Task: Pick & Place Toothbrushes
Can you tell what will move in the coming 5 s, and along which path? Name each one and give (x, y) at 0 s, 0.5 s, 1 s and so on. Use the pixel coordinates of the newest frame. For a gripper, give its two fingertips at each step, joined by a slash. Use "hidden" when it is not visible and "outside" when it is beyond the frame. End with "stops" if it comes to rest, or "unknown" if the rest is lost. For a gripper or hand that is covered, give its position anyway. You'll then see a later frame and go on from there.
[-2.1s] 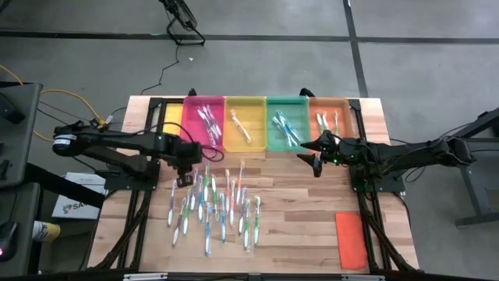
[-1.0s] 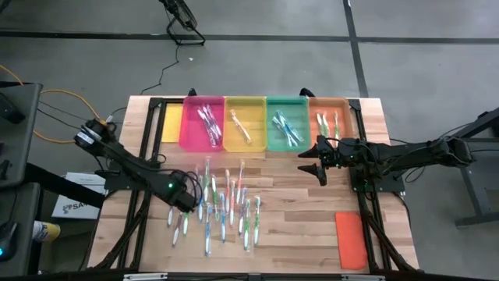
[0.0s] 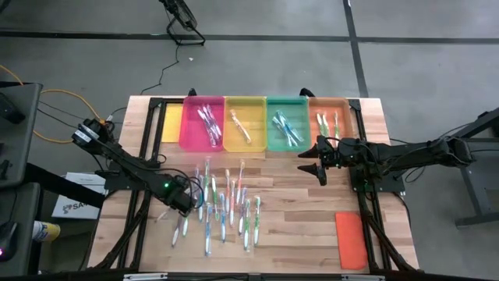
purple toothbrush: (173, 205) (180, 190) (191, 165) (202, 136) (204, 129) stops
robot's left gripper: (174, 199)/(174, 199) (182, 189)/(183, 190) (198, 161)/(198, 161) (206, 127)/(206, 127) (206, 122)/(206, 122) (209, 120)/(205, 125) (207, 131)/(204, 134) (201, 159)/(201, 159) (188, 186)/(188, 186) (180, 199)/(183, 205) (184, 204)/(190, 210)
robot's right gripper: (297, 167)/(298, 156) (297, 167)/(298, 156) (297, 166)/(298, 156) (297, 161)/(299, 151) (297, 160)/(299, 150) (297, 160)/(299, 150) (297, 156)/(300, 147) (297, 157)/(300, 147) (297, 158)/(300, 148) (297, 165)/(298, 156) (299, 169)/(301, 160)

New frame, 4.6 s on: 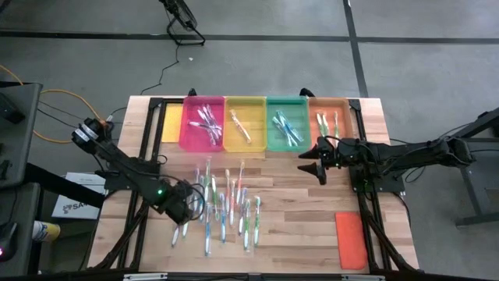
purple toothbrush: (179, 222) (179, 223) (178, 223) (174, 221) (173, 220) (172, 217) (183, 190) (202, 146) (212, 117) (207, 123) (205, 126)
robot's left gripper: (180, 199)/(184, 205) (183, 205)/(188, 211) (182, 209)/(188, 213) (183, 210)/(184, 211) (181, 208)/(183, 211) (179, 207)/(179, 207) (187, 186)/(187, 186) (207, 132)/(207, 132) (215, 112)/(215, 112) (210, 128)/(210, 128) (210, 130)/(209, 131)

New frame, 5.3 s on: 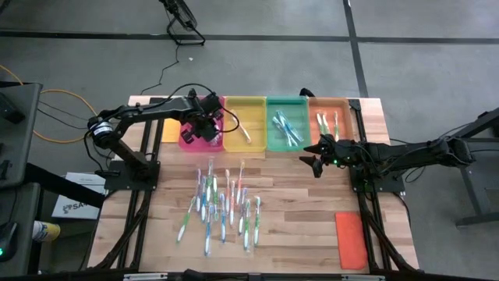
purple toothbrush: (199, 190) (199, 190) (199, 190) (199, 190) (199, 190) (199, 190) (199, 190) (199, 190) (199, 190) (199, 190) (206, 197)
robot's left gripper: (211, 129)/(206, 132) (214, 117)/(213, 117) (214, 115)/(214, 115) (212, 130)/(212, 130) (209, 152)/(209, 152) (202, 172)/(202, 172) (187, 197)/(187, 197) (185, 215)/(185, 221) (188, 212)/(190, 222) (187, 213)/(188, 219) (181, 211)/(181, 211)

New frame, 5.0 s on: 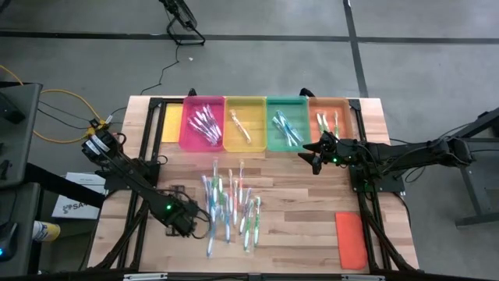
green toothbrush: (179, 216) (179, 200) (202, 164) (227, 127) (254, 109) (266, 108) (269, 109) (271, 108) (298, 101) (327, 111) (329, 126)
robot's left gripper: (181, 211)/(181, 211) (185, 182)/(185, 182) (207, 149)/(207, 150) (234, 124)/(234, 125) (260, 109)/(260, 109) (273, 108)/(273, 109) (273, 109)/(272, 110) (272, 108)/(272, 110) (260, 95)/(258, 106) (250, 98)/(248, 108) (245, 102)/(242, 111)
robot's right gripper: (298, 153)/(303, 147) (298, 153)/(303, 147) (298, 153)/(303, 146) (298, 153)/(303, 146) (301, 130)/(309, 122) (284, 117)/(291, 108) (265, 113)/(270, 103) (267, 110)/(268, 109) (288, 107)/(289, 106) (329, 126)/(330, 126) (335, 132)/(337, 131)

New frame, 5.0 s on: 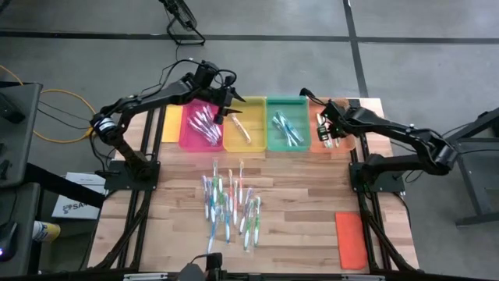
green toothbrush: (215, 181) (215, 181) (215, 181) (215, 181) (215, 181) (215, 181) (214, 181) (215, 176) (217, 170) (235, 165) (259, 156)
robot's left gripper: (245, 102)/(242, 111) (241, 110)/(237, 119) (224, 136)/(220, 145) (218, 161)/(212, 167) (218, 167)/(212, 169) (220, 166)/(213, 168) (217, 168)/(212, 169) (211, 167)/(210, 167) (216, 159)/(216, 159) (229, 154)/(229, 154) (260, 145)/(260, 145)
robot's right gripper: (335, 132)/(337, 131) (328, 135)/(336, 134) (319, 141)/(328, 138) (307, 157)/(313, 151) (307, 169)/(312, 161) (307, 170)/(312, 163) (307, 170)/(312, 163) (307, 170)/(312, 162) (307, 167)/(312, 159) (300, 169)/(305, 161) (291, 166)/(295, 157)

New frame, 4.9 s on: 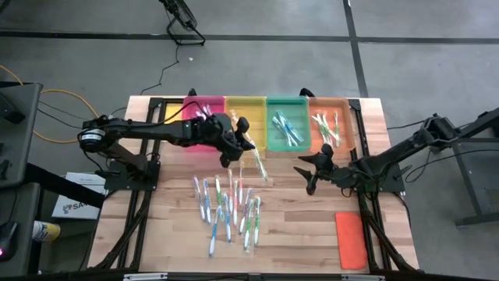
green toothbrush: (257, 158) (270, 149) (274, 147) (274, 147) (277, 144) (284, 131) (313, 126) (332, 123) (336, 126) stops
robot's left gripper: (254, 147)/(254, 147) (269, 142)/(269, 142) (273, 144)/(273, 144) (273, 144)/(273, 144) (273, 144)/(273, 144) (265, 130)/(263, 137) (252, 129)/(250, 135) (242, 135)/(239, 141) (236, 133)/(233, 139) (229, 134)/(226, 140) (217, 159)/(213, 164)
robot's right gripper: (293, 166)/(298, 157) (283, 158)/(289, 148) (279, 152)/(284, 142) (274, 150)/(277, 140) (275, 145)/(276, 143) (282, 133)/(282, 132) (304, 114)/(305, 113) (330, 109)/(331, 109) (330, 113)/(334, 112) (324, 114)/(332, 112) (315, 122)/(323, 117)

